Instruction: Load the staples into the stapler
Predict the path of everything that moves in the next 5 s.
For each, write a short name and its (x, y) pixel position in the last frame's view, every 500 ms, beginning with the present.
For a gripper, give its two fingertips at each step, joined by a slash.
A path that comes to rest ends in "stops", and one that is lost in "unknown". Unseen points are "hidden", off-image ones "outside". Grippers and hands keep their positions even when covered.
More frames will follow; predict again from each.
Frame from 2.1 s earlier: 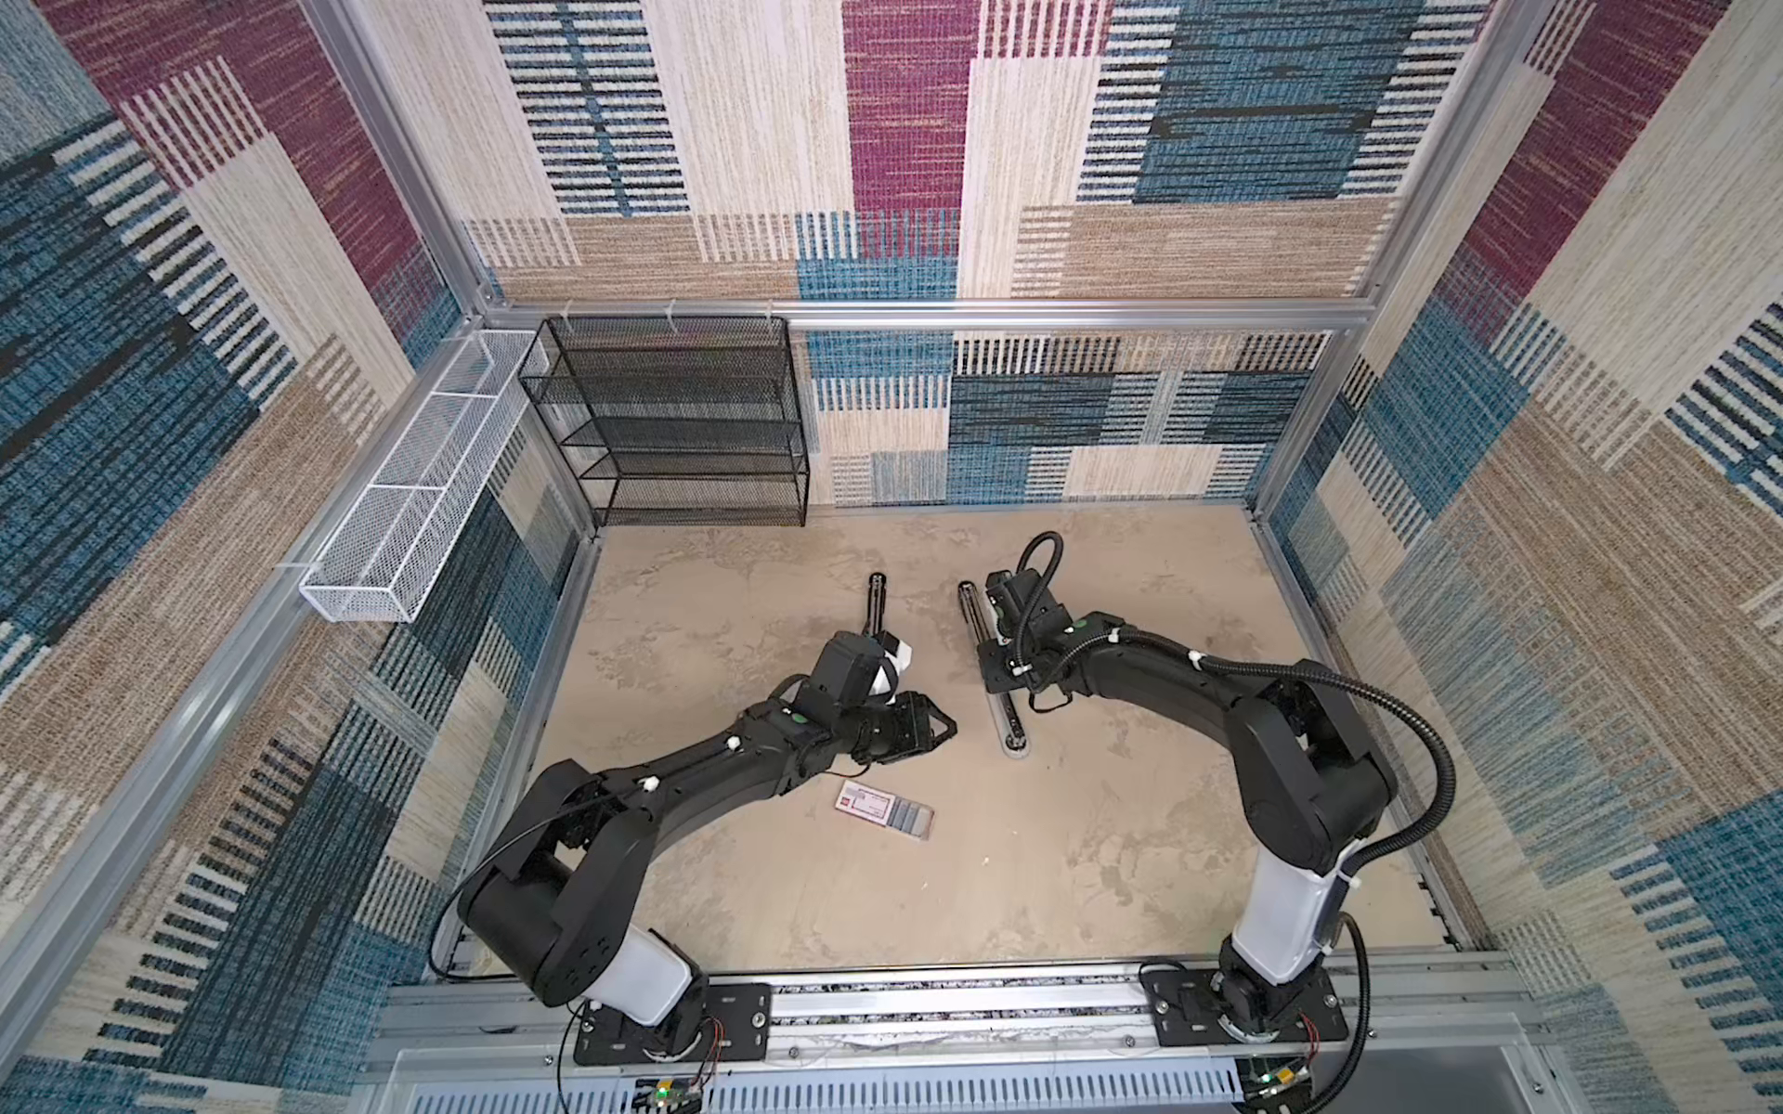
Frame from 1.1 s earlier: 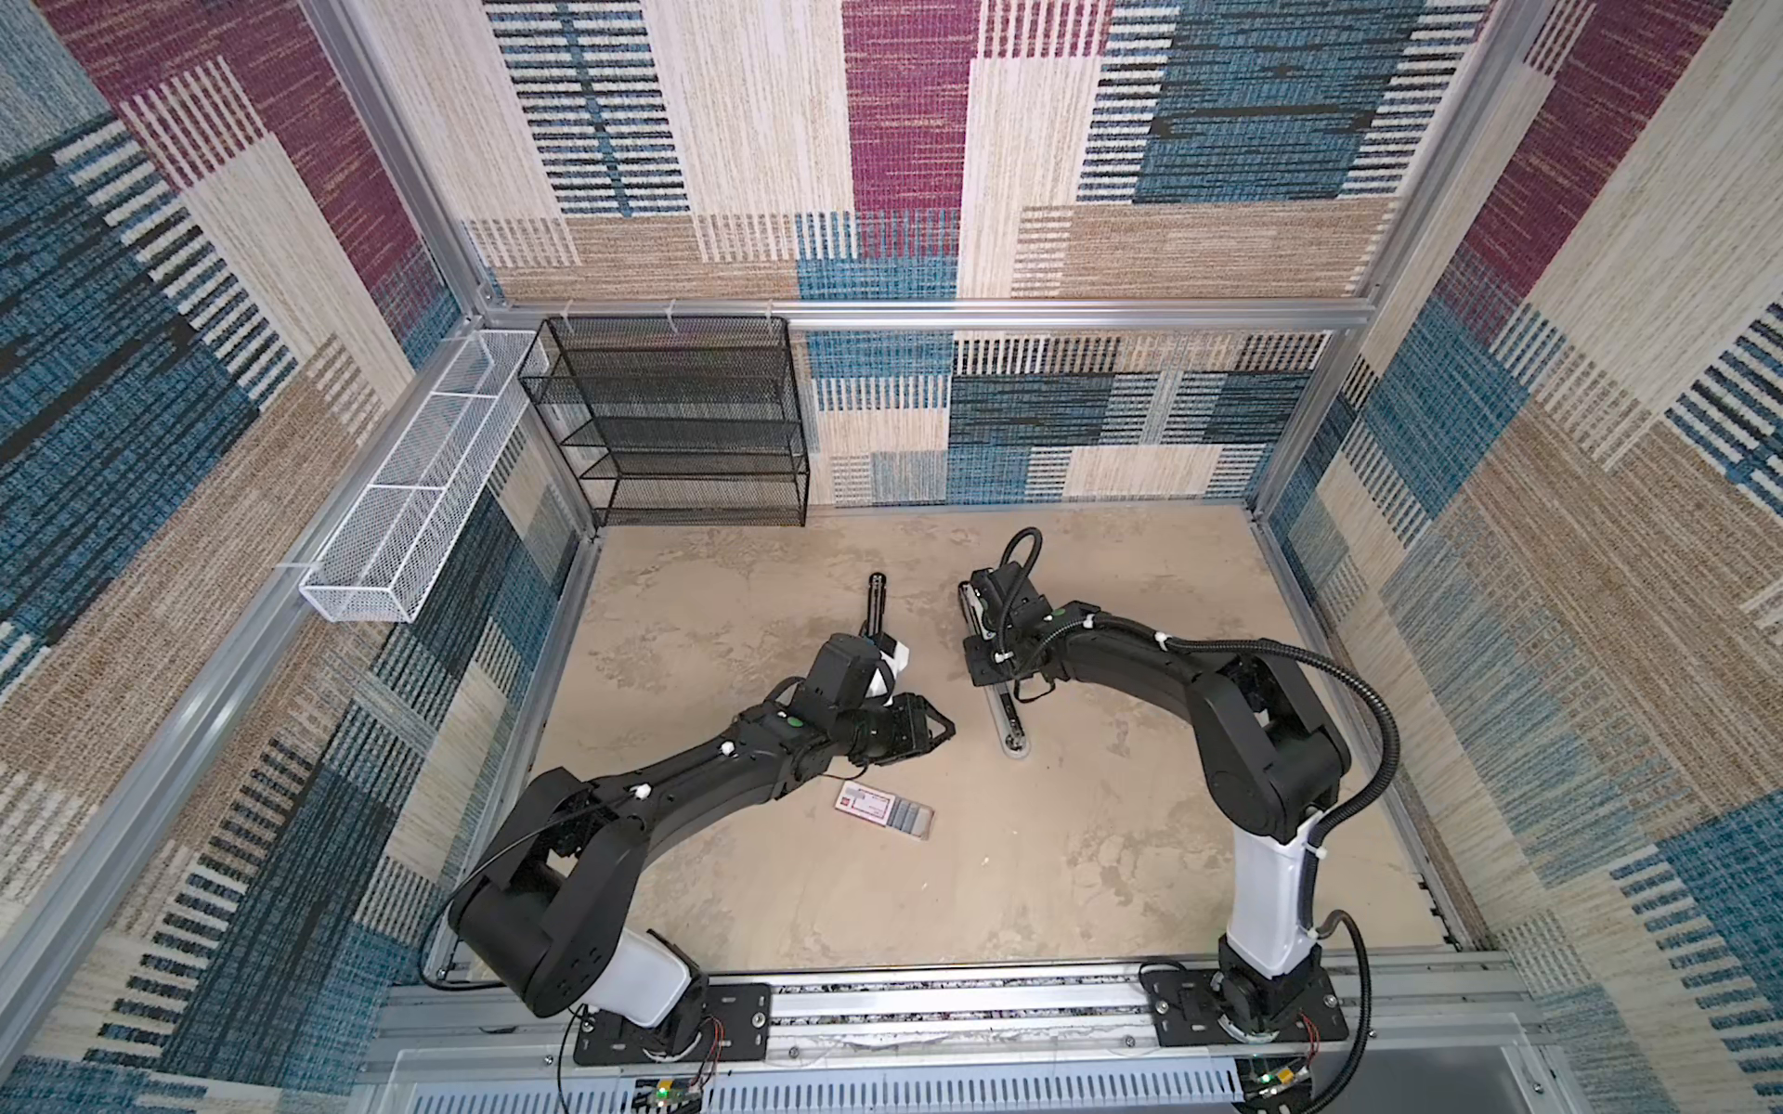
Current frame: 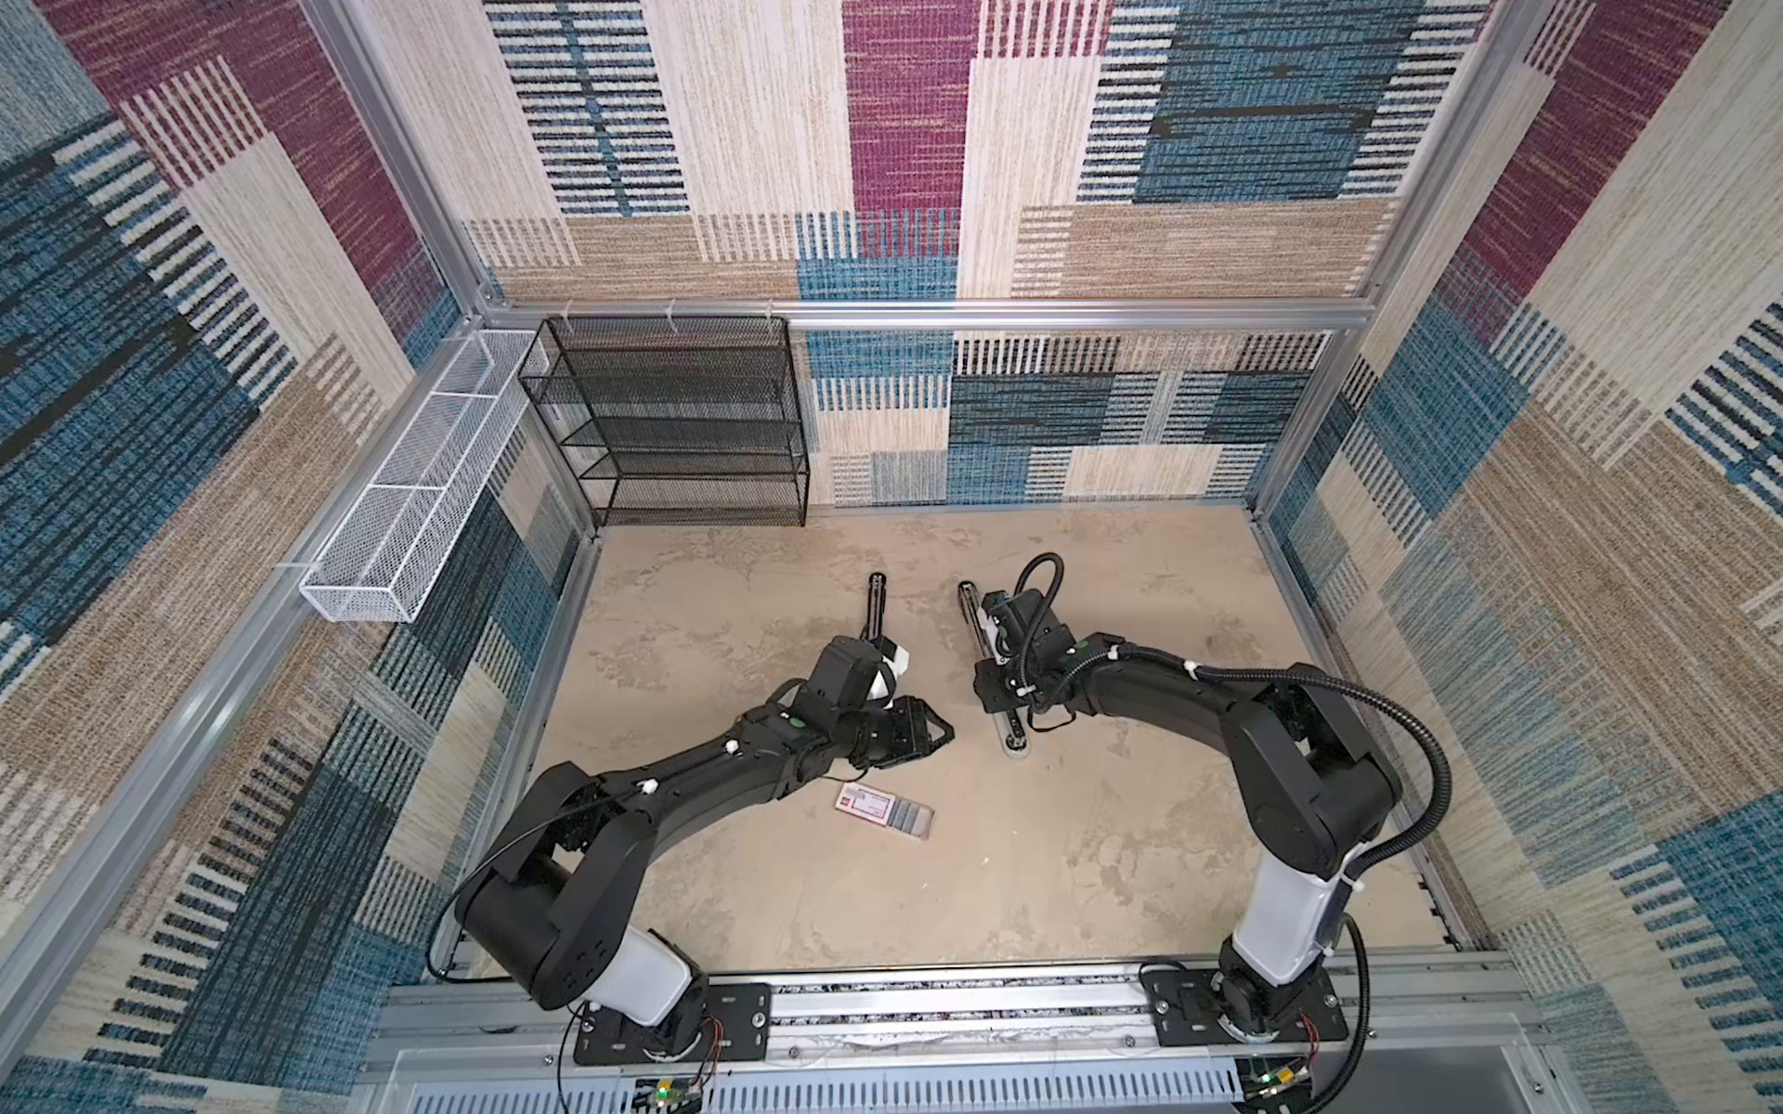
gray stapler: (992, 666) (995, 668) (995, 671) (995, 671) (995, 671) (1002, 685) (1011, 702) stops
robot's right gripper: (976, 690)/(999, 684) (987, 714)/(1012, 709) (974, 683)/(1005, 677) (967, 673)/(1001, 666) (966, 681)/(998, 674) (972, 698)/(1004, 691) (988, 715)/(1015, 709) (998, 726)/(1023, 720) (1004, 741)/(1029, 735) (1005, 737)/(1036, 729) (989, 719)/(1021, 711)

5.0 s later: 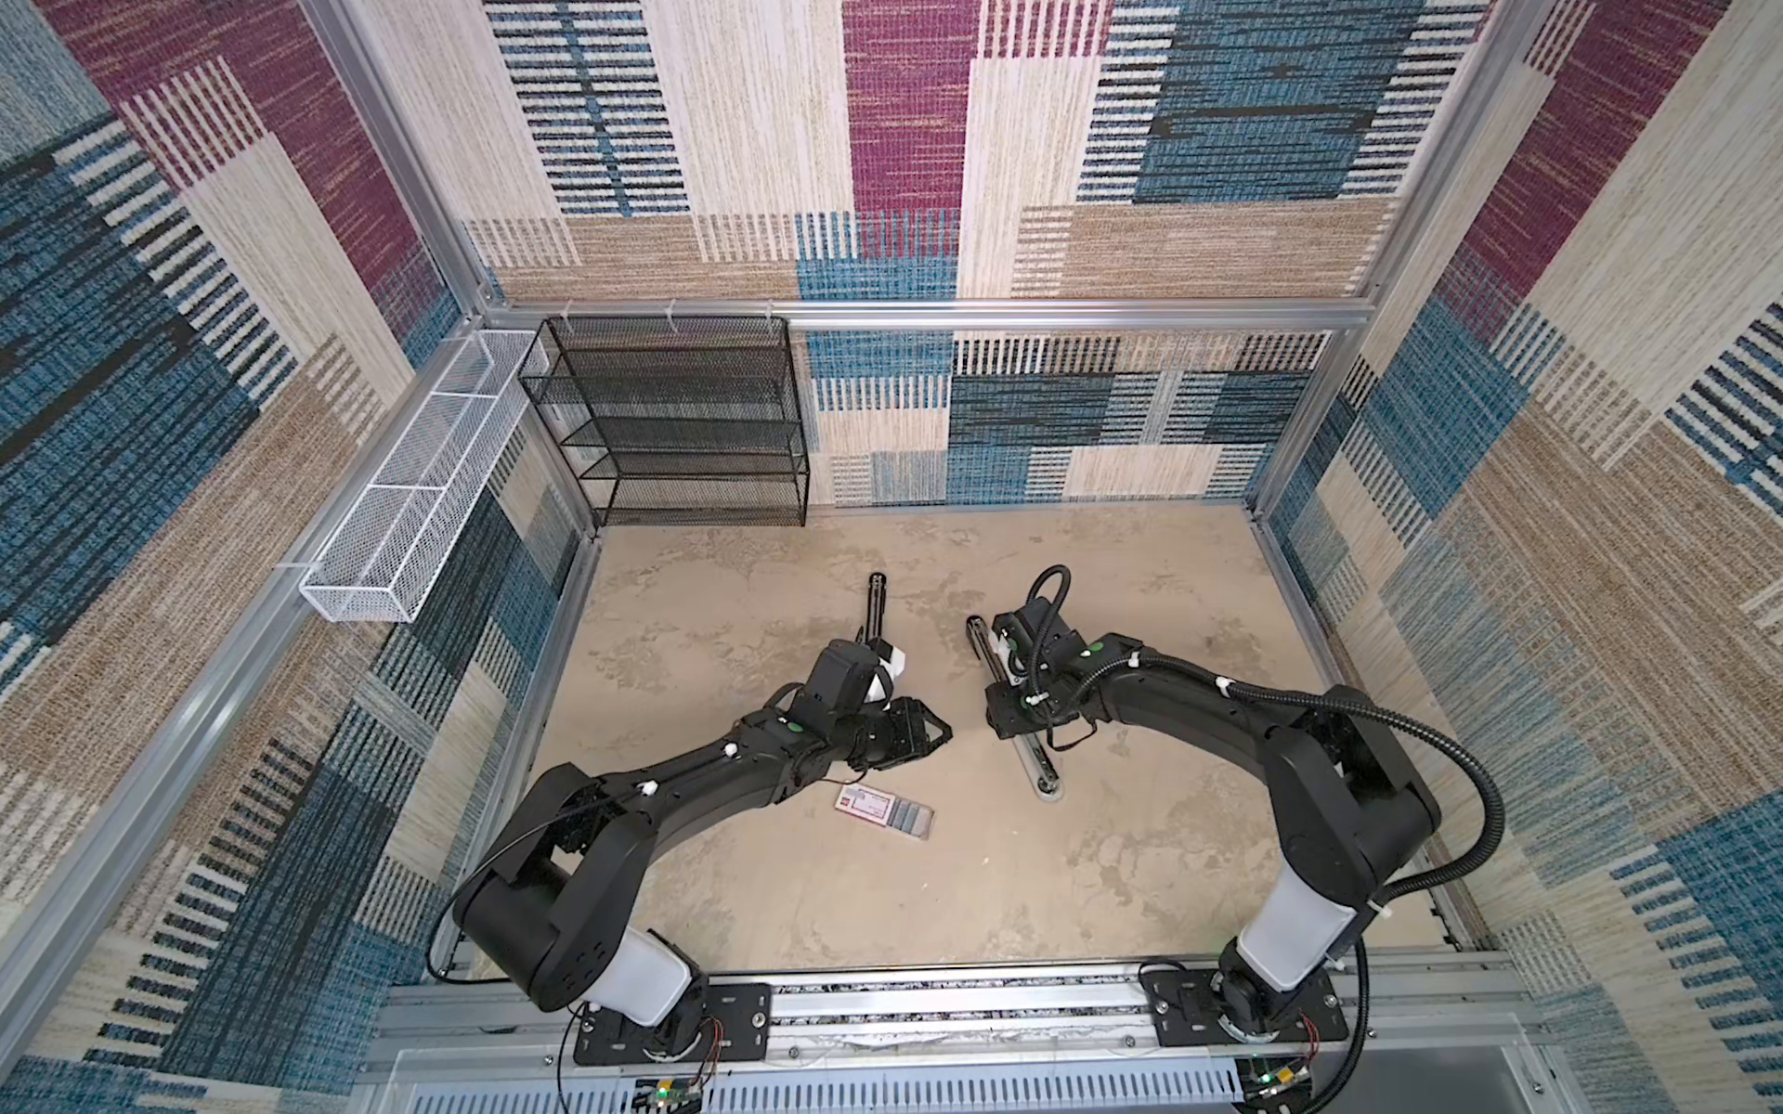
robot's left gripper: (929, 741)/(950, 734) (928, 743)/(950, 735) (929, 745)/(950, 737) (932, 739)/(953, 732) (939, 735)/(961, 728) (942, 731)/(964, 724) (956, 734)/(982, 728) (986, 736)/(1016, 736) (993, 739)/(1016, 743) (1009, 719)/(1023, 726) (995, 713)/(1015, 730)
robot's right gripper: (989, 719)/(1021, 711) (994, 733)/(1024, 726) (1006, 755)/(1035, 748) (1019, 774)/(1048, 767) (1032, 756)/(1069, 751) (1008, 786)/(1039, 784) (1042, 728)/(1075, 733) (1063, 718)/(1096, 727) (1064, 719)/(1097, 728) (1077, 716)/(1109, 728) (1088, 702)/(1119, 717)

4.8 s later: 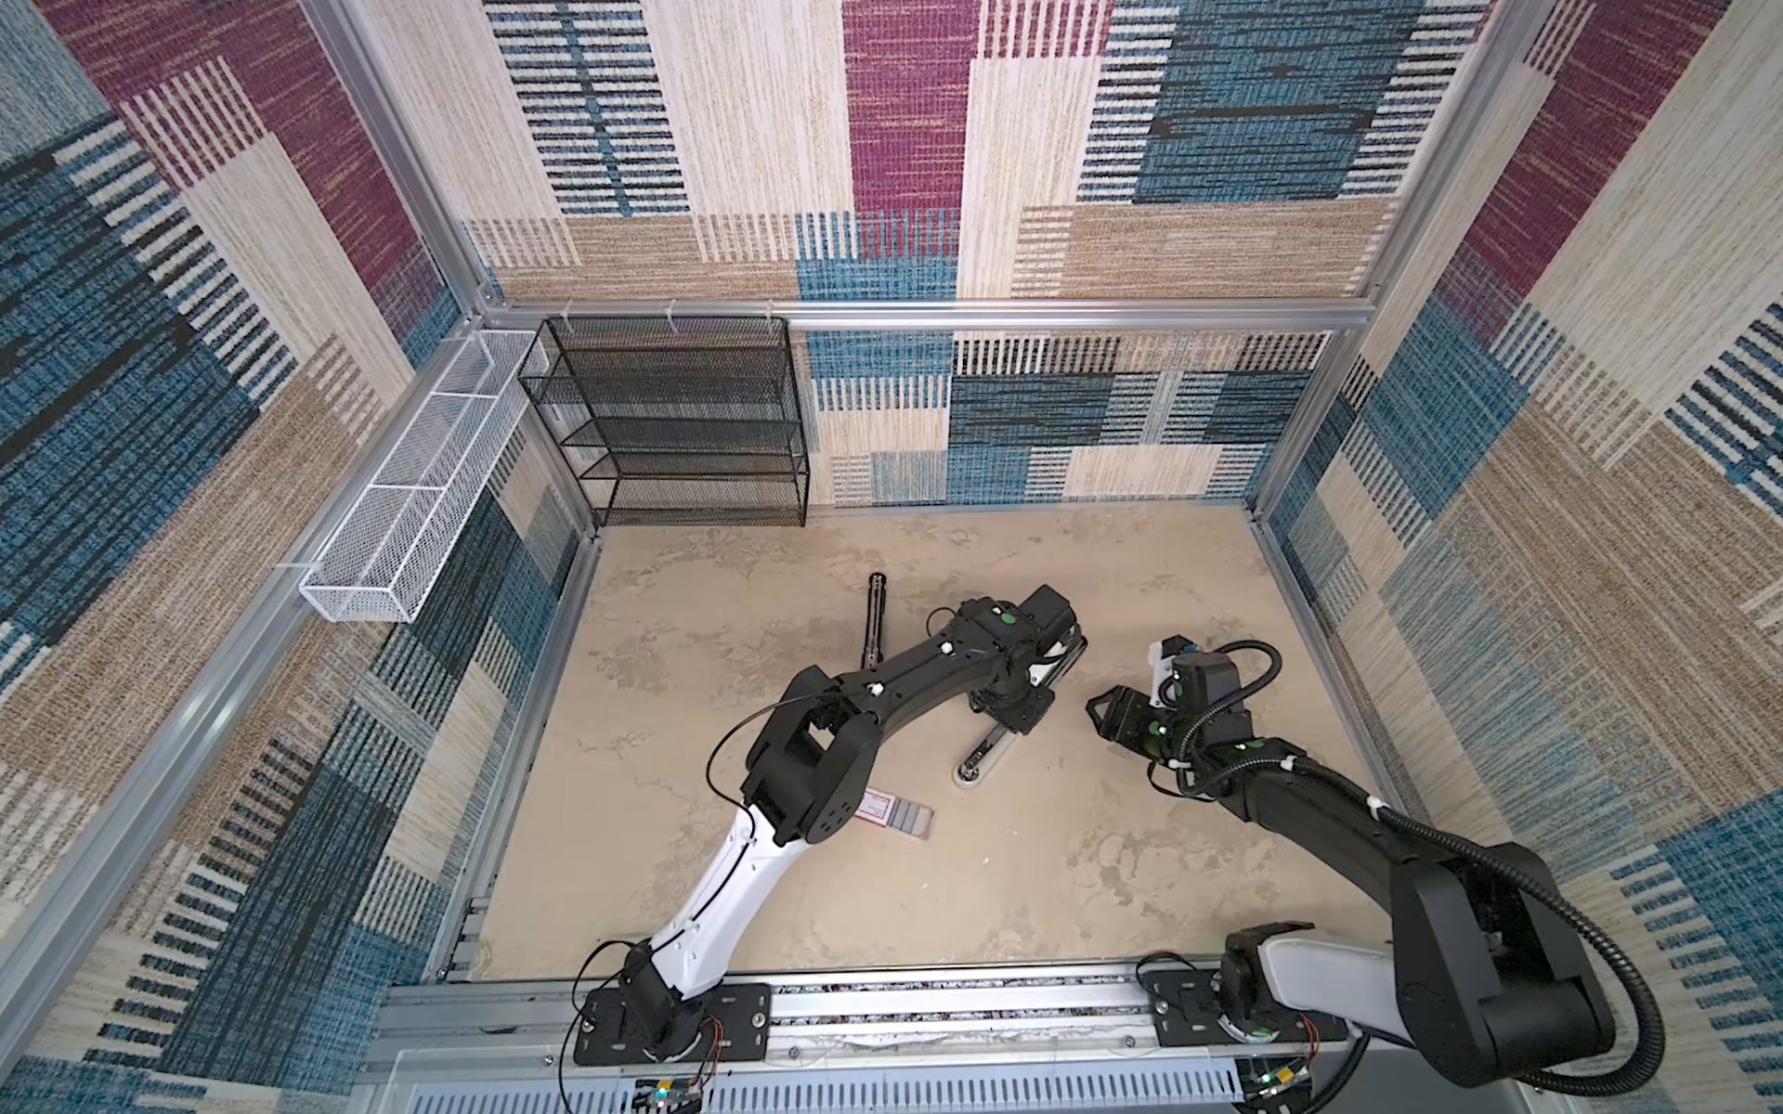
robot's left gripper: (1008, 713)/(1021, 723) (990, 713)/(1012, 731) (1024, 679)/(1052, 697) (1049, 670)/(1066, 681) (1045, 668)/(1068, 684) (1039, 662)/(1064, 679) (1039, 685)/(1048, 692) (1027, 687)/(1041, 697) (1038, 685)/(1051, 695) (1049, 689)/(1062, 698) (1013, 699)/(1032, 713)
robot's right gripper: (1089, 706)/(1121, 721) (1089, 696)/(1120, 712) (1099, 678)/(1130, 697) (1102, 665)/(1130, 685) (1097, 655)/(1122, 675) (1097, 655)/(1122, 675) (1096, 655)/(1120, 675) (1086, 652)/(1100, 672) (1075, 650)/(1082, 668) (1072, 647)/(1076, 659) (1073, 641)/(1076, 648)

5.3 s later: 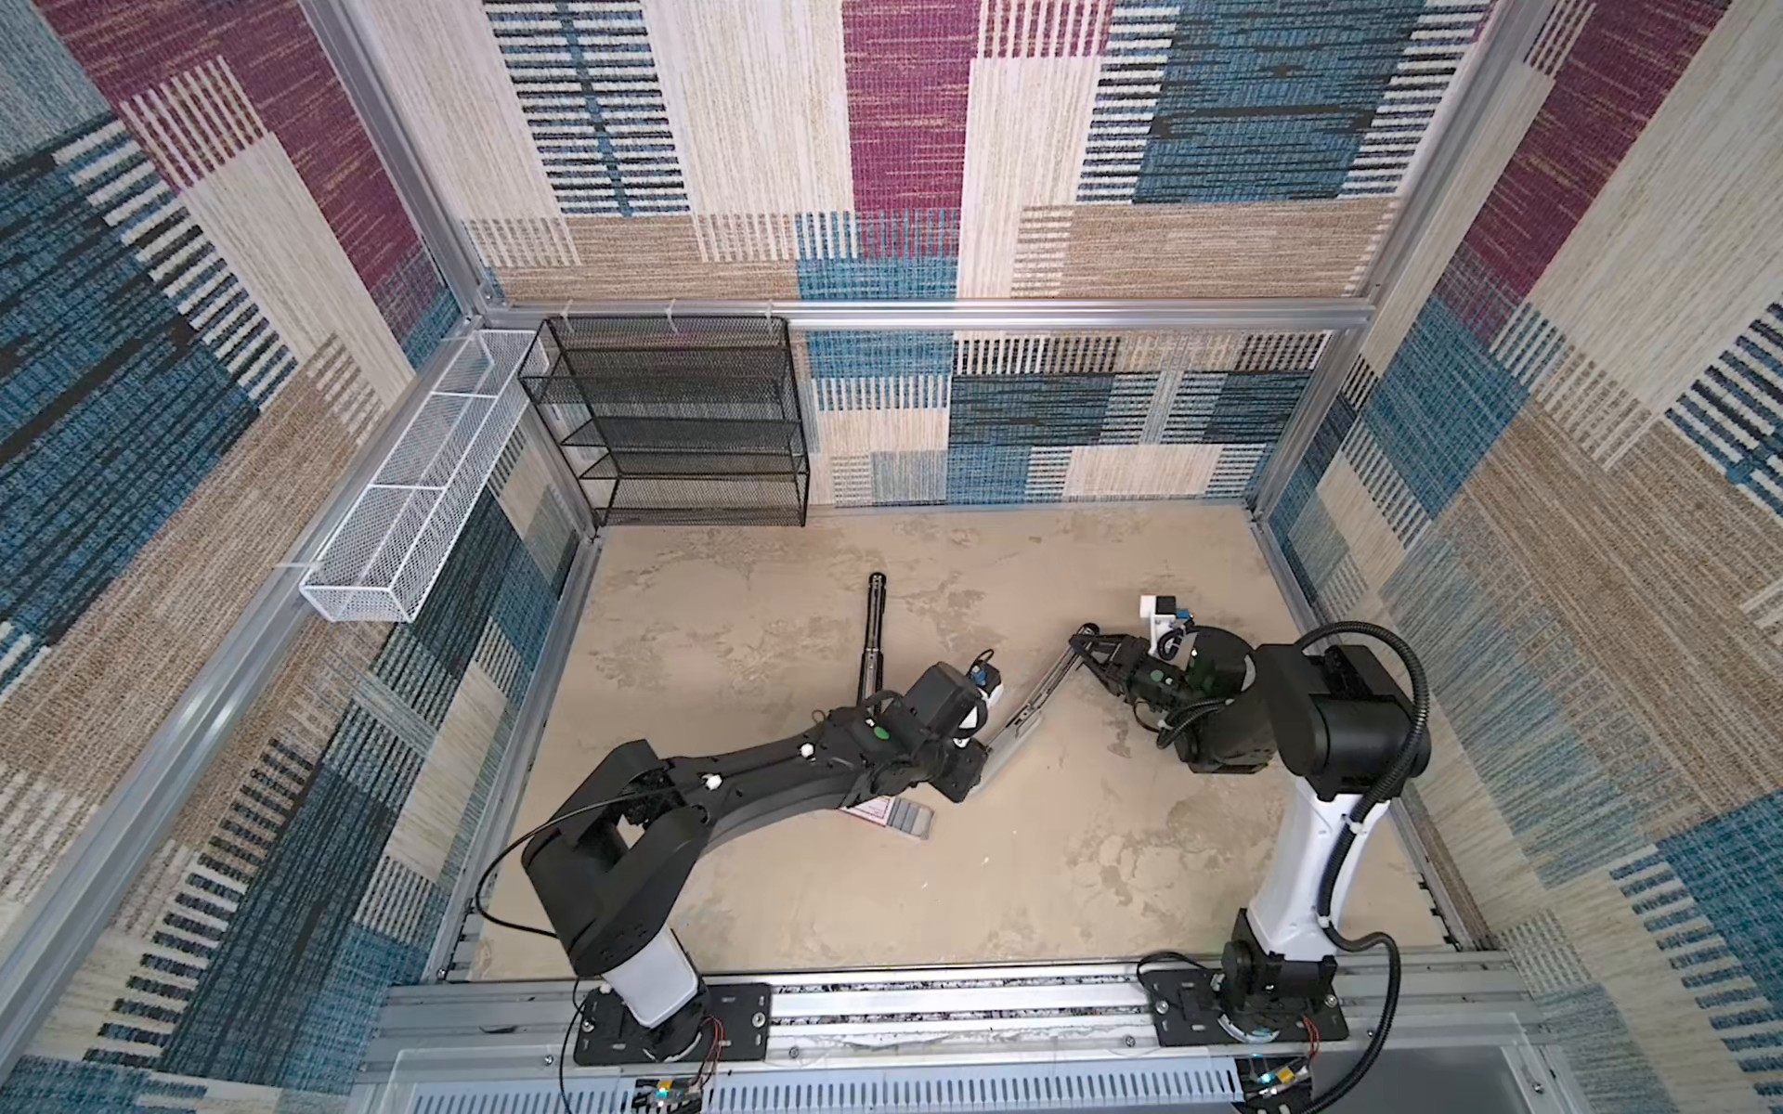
robot's right gripper: (1074, 638)/(1076, 645) (1074, 641)/(1076, 648) (1074, 638)/(1076, 645) (1074, 637)/(1077, 644) (1081, 629)/(1085, 635) (1072, 620)/(1081, 622) (1059, 627)/(1072, 626) (1041, 649)/(1059, 644) (1031, 657)/(1049, 651) stops

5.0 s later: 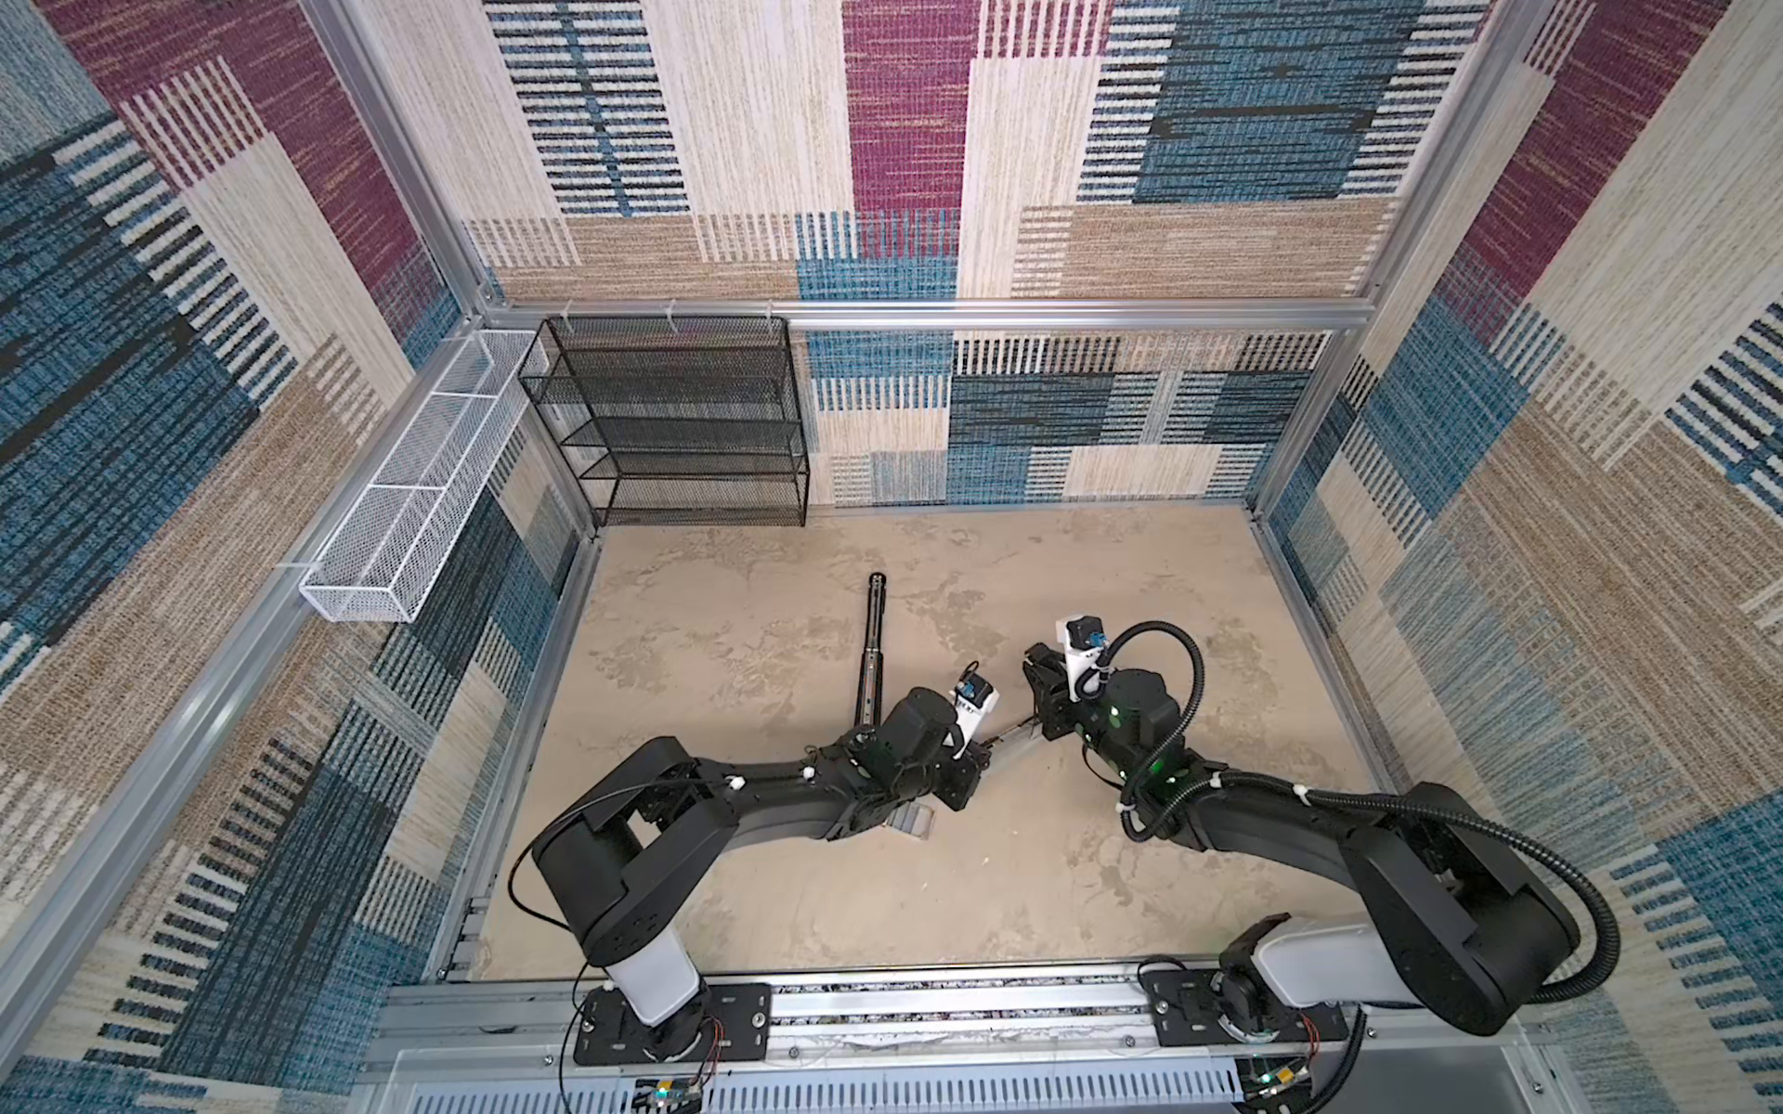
robot's left gripper: (981, 749)/(989, 754) (982, 744)/(990, 749) (989, 725)/(997, 731) (993, 712)/(1001, 717) (991, 719)/(998, 725) (991, 730)/(998, 736) (990, 735)/(998, 740) (989, 756)/(998, 764) (981, 759)/(995, 773) (1006, 743)/(1024, 761) (1014, 748)/(1023, 758)
robot's right gripper: (1021, 667)/(1040, 660) (1018, 670)/(1038, 663) (1009, 676)/(1032, 667) (1001, 686)/(1028, 674) (994, 697)/(1027, 682) (982, 715)/(1016, 695) (1023, 722)/(1060, 710) (1042, 717)/(1080, 712) (1050, 716)/(1088, 712) stops

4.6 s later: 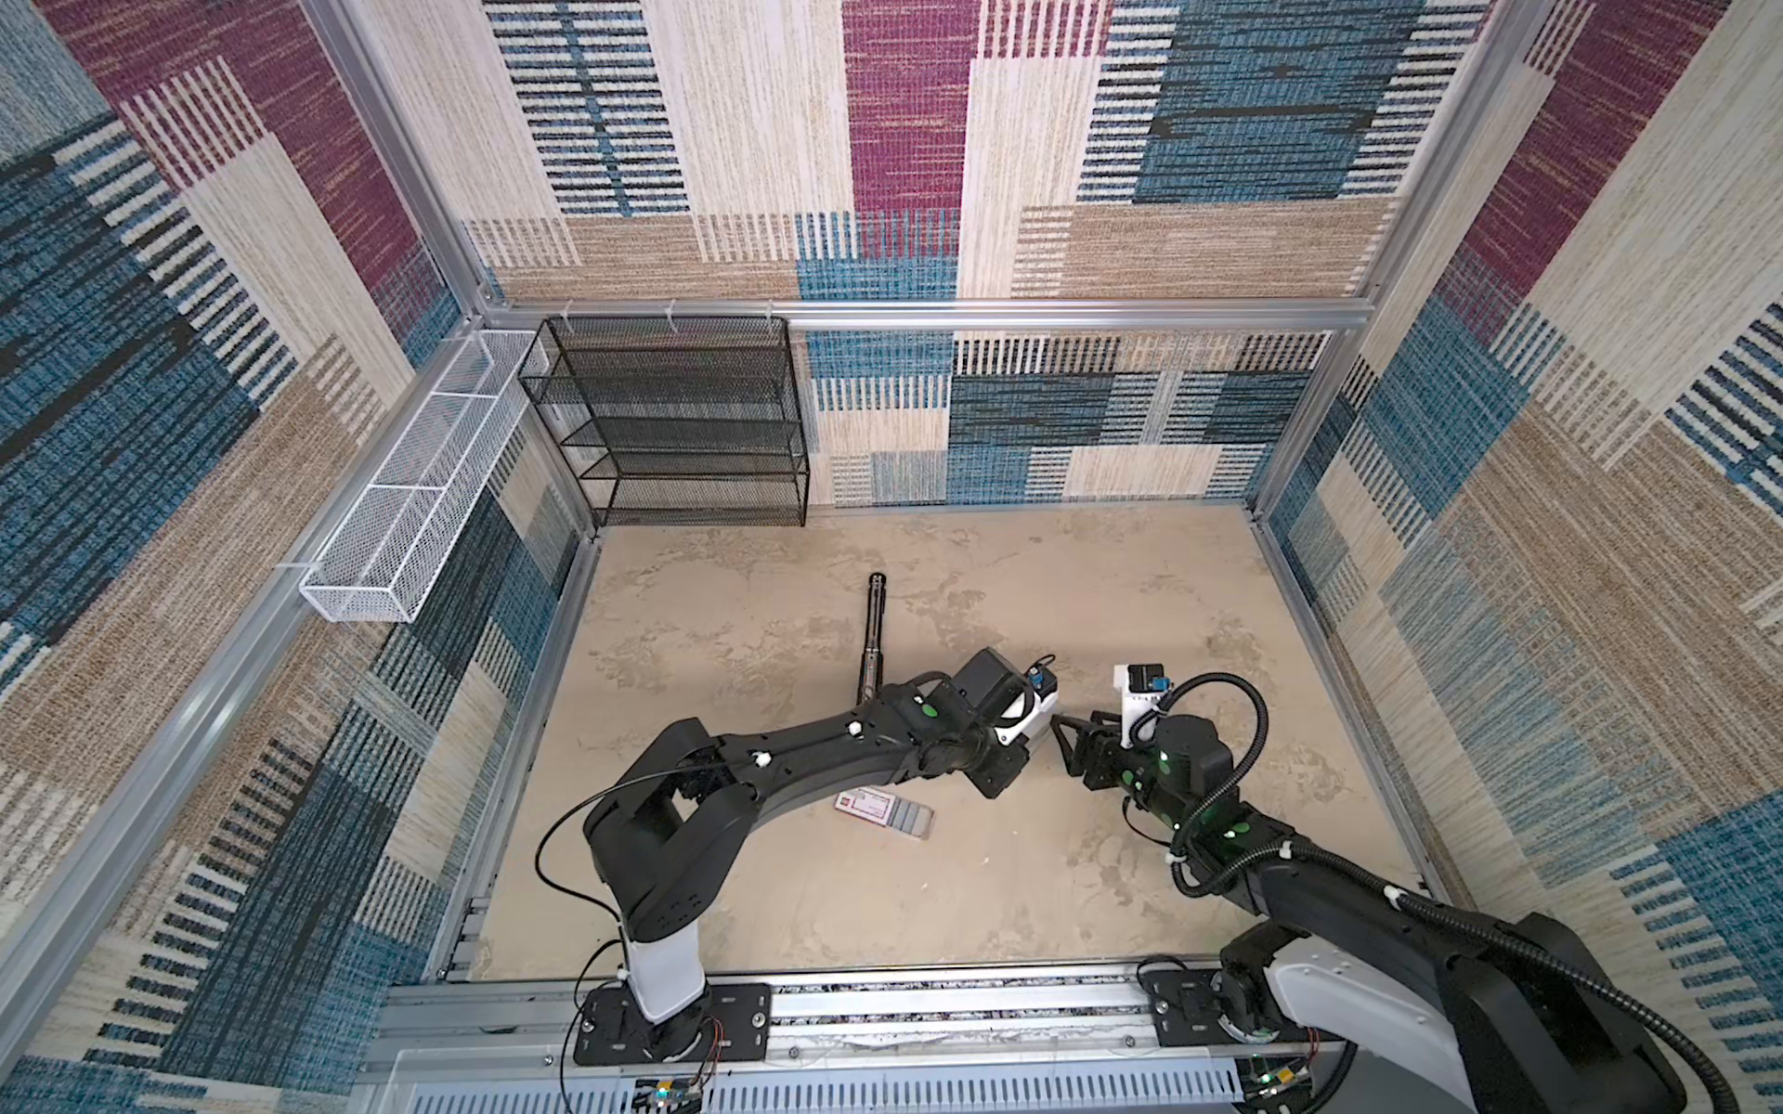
gray stapler: (1022, 735) (1025, 732) (1023, 732) (1025, 720) (1031, 688) (1036, 663) stops
robot's left gripper: (1003, 749)/(1020, 767) (1013, 747)/(1023, 758) (997, 736)/(1015, 757) (990, 750)/(1007, 769) (992, 710)/(1009, 721) (1017, 661)/(1038, 670) (1008, 658)/(1032, 667) (935, 711)/(951, 717) (911, 795)/(922, 799) (908, 817)/(921, 822) (906, 823)/(920, 827)

